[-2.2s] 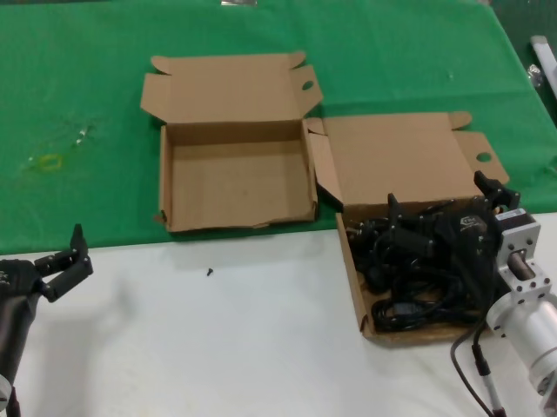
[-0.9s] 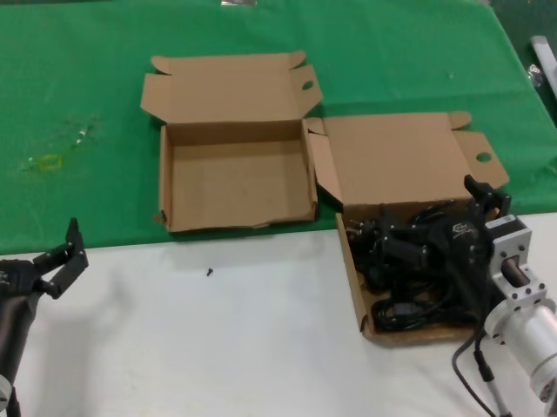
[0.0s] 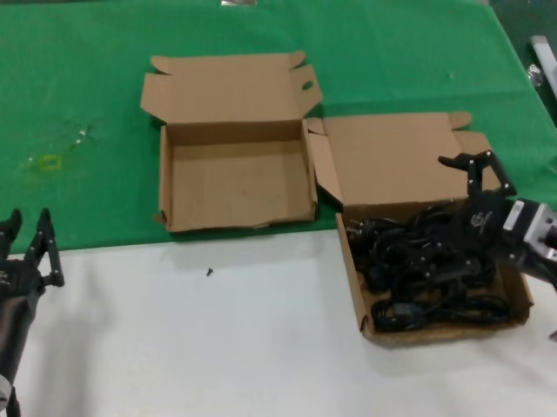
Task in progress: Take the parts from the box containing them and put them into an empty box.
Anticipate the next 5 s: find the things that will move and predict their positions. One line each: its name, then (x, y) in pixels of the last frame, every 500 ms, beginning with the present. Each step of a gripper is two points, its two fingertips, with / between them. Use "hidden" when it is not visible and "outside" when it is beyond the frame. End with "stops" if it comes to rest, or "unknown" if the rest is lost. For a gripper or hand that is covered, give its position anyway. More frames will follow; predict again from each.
bundled black power cord: (415, 228) (415, 228) (415, 228) (415, 228) (414, 226) (413, 224) (409, 192) (378, 160) (303, 149) (249, 153) (238, 154)
robot's left gripper: (19, 218)/(47, 216) (28, 216)/(39, 215) stops
robot's right gripper: (402, 243)/(443, 162) (436, 272)/(437, 182) (446, 273)/(429, 189) (441, 257)/(424, 184) (436, 250)/(423, 193) (428, 233)/(423, 208) (428, 206)/(426, 193) (399, 161)/(398, 147) (310, 152)/(309, 139) (248, 154)/(246, 141) (243, 155)/(241, 143)

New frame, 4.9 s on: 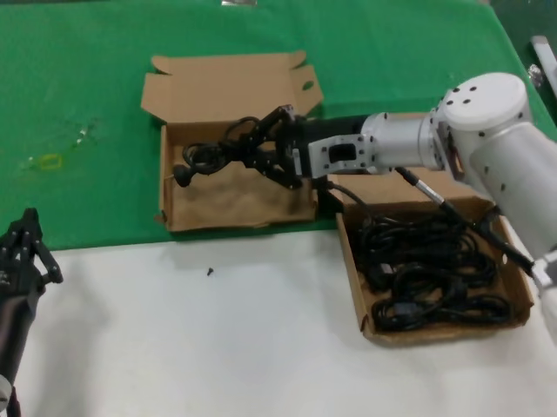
bundled black power cord: (236, 154) (242, 158) (244, 164) stops
robot's left gripper: (30, 216)/(37, 215) (30, 216)/(37, 215) (30, 216)/(37, 215) (30, 216)/(37, 215) (30, 216)/(37, 215) (25, 217)/(42, 215) (10, 220)/(54, 217) outside/(71, 222) outside/(77, 225) stops
robot's right gripper: (241, 155)/(239, 143) (248, 157)/(246, 143) (247, 167)/(243, 141) (257, 178)/(249, 124) (270, 182)/(261, 109) (275, 190)/(281, 112) (288, 196)/(316, 122) (310, 198)/(361, 136) (344, 200)/(412, 154) (386, 200)/(467, 175) (394, 200)/(476, 178)

